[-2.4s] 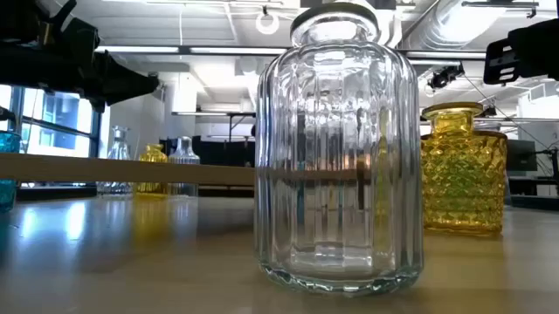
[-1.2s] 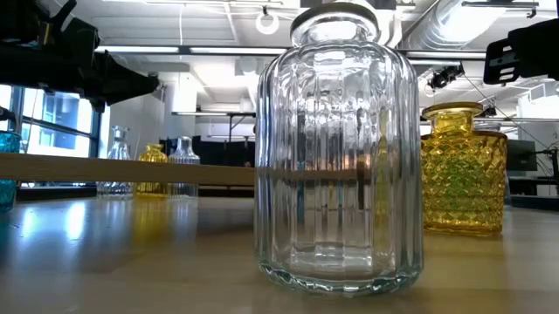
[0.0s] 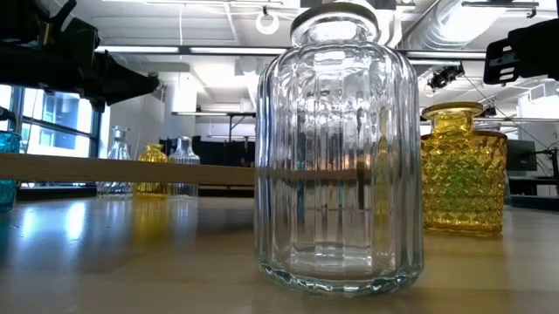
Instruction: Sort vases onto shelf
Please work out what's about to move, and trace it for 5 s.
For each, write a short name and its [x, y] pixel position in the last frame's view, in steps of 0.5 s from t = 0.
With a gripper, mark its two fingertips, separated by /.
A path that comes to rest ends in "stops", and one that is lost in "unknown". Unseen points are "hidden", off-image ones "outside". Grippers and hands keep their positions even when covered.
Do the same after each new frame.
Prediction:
robot's left gripper: [152, 75]/[153, 69] [152, 75]/[153, 69] [152, 75]/[153, 69] [152, 74]/[153, 69] [152, 50]/[152, 43] outside outside [193, 12]/[195, 10] [192, 46]/[195, 46] [192, 72]/[196, 71] [188, 104]/[190, 103]
robot's right gripper: [511, 40]/[511, 40] [511, 40]/[511, 40] [511, 40]/[511, 40] [511, 40]/[511, 40] [511, 40]/[511, 40] [511, 40]/[511, 40] [511, 40]/[511, 40] [511, 40]/[511, 40] [507, 19]/[507, 19] outside outside

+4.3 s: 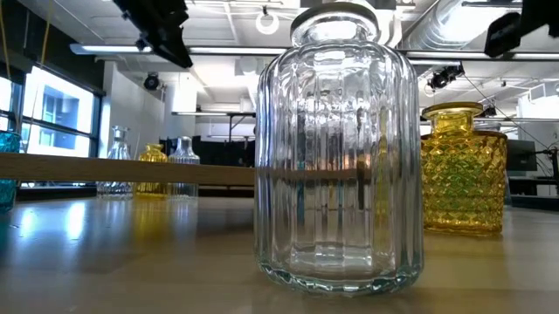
robot's left gripper: [188, 57]/[192, 55] [190, 100]/[193, 99] [188, 104]/[190, 103] [194, 102]/[195, 101] [194, 101]/[195, 100] [188, 104]/[191, 102] [177, 122]/[179, 125] [187, 122]/[190, 124] [188, 126]/[193, 125] [187, 137]/[194, 138] [188, 137]/[194, 137]

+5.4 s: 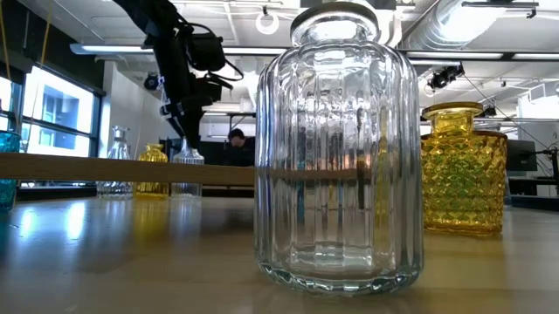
small clear ribbed glass vase: [188, 167] [188, 167] [190, 160] [206, 129] [215, 113] [215, 99] [172, 100] [134, 109] [130, 106] [134, 107] [137, 108]
robot's left gripper: [190, 136]/[194, 137] [190, 137]/[193, 137] [194, 122]/[198, 121] [210, 88]/[214, 85] [217, 71]/[221, 65] [216, 52]/[220, 43] [170, 54]/[174, 42] [148, 61]/[152, 53] [145, 57]/[148, 47] stops

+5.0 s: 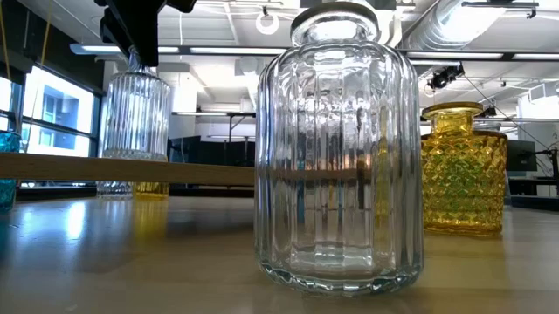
robot's left gripper: [148, 57]/[152, 47] [148, 57]/[152, 47] [149, 58]/[153, 46] [167, 60]/[171, 47] [213, 16]/[217, 1] [150, 28]/[159, 27] [134, 55]/[143, 57] [123, 95]/[132, 97] [118, 112]/[128, 113] [126, 111]/[136, 112] [120, 114]/[131, 115]

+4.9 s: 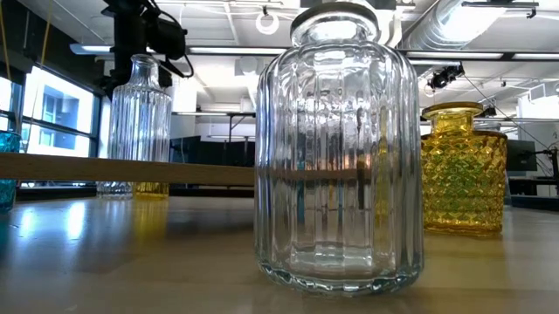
clear conical patterned glass vase: [117, 163] [113, 162] [108, 161] [104, 160] [161, 99] [217, 38] [249, 13] [247, 10] [227, 50] [216, 70] [189, 75]
small yellow ribbed glass vase: [152, 170] [157, 170] [161, 170] [166, 170] stops
robot's left gripper: [123, 112]/[134, 112] [114, 125]/[124, 126] [115, 121]/[116, 121] [98, 110]/[99, 110] [124, 52]/[125, 52] outside outside outside outside outside outside

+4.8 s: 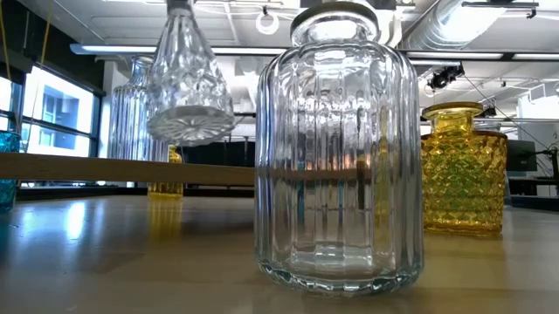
clear conical patterned glass vase: [188, 74] [191, 76] [169, 86] [155, 85] [155, 87] [154, 88] [151, 90] [145, 92] stops
robot's left gripper: outside outside [157, 3]/[155, 1] outside outside outside [157, 1]/outside [153, 4]/outside [153, 7]/outside stops

